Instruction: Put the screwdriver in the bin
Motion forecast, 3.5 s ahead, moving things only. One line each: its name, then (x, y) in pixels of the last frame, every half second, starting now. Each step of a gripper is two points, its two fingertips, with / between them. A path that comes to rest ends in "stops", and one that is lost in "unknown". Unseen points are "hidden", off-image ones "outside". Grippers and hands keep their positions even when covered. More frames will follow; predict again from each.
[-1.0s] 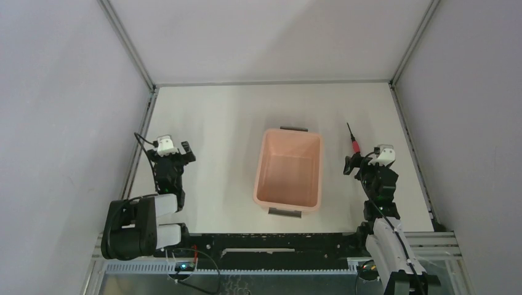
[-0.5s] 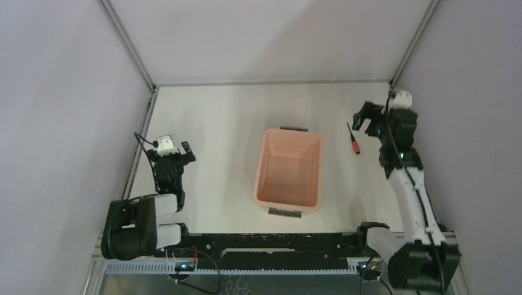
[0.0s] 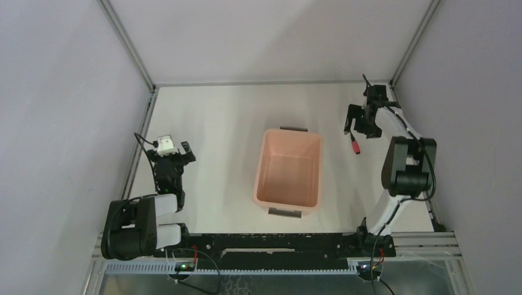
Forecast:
red-handled screwdriver: (353, 139) (356, 139) (338, 116) (293, 142) (289, 167) (286, 178) (282, 178) (277, 176)
right gripper: (346, 133)/(368, 138) (352, 146)/(358, 147) (333, 123)/(340, 124) (288, 150)/(296, 151) (282, 173)/(295, 175) (277, 183)/(296, 186) (312, 161)/(331, 167) (369, 138)/(385, 146)

